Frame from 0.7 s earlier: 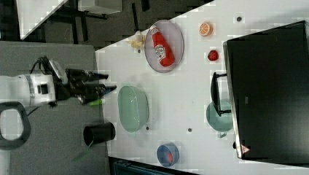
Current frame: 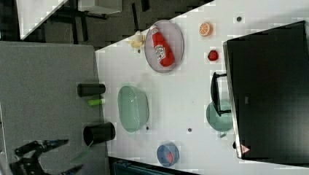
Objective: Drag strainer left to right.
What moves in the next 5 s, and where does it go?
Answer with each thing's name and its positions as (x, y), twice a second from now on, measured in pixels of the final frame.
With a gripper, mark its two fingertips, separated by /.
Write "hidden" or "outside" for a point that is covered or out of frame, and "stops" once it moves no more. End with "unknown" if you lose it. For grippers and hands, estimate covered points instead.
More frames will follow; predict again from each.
green oval strainer: (133, 108) (133, 108) (133, 108) (133, 108) (133, 108) (134, 108) (136, 108) (143, 107) (150, 106) (159, 105) (168, 103)
black robot gripper: (69, 141)/(83, 166) (91, 129)/(101, 148) (113, 117)/(119, 131) (121, 110)/(125, 125) (130, 104)/(133, 120) (134, 100)/(137, 118) (139, 97)/(142, 117) (147, 96)/(150, 117) (155, 94)/(157, 116) (165, 92)/(166, 115) (175, 90)/(177, 113)

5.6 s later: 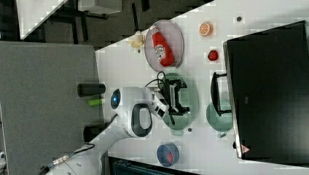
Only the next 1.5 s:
green oval strainer: (180, 102) (186, 102) (188, 103) (188, 103)
black robot gripper: (187, 87)/(189, 110) (198, 88)/(199, 112) (187, 86)/(193, 108) (174, 85)/(184, 102)

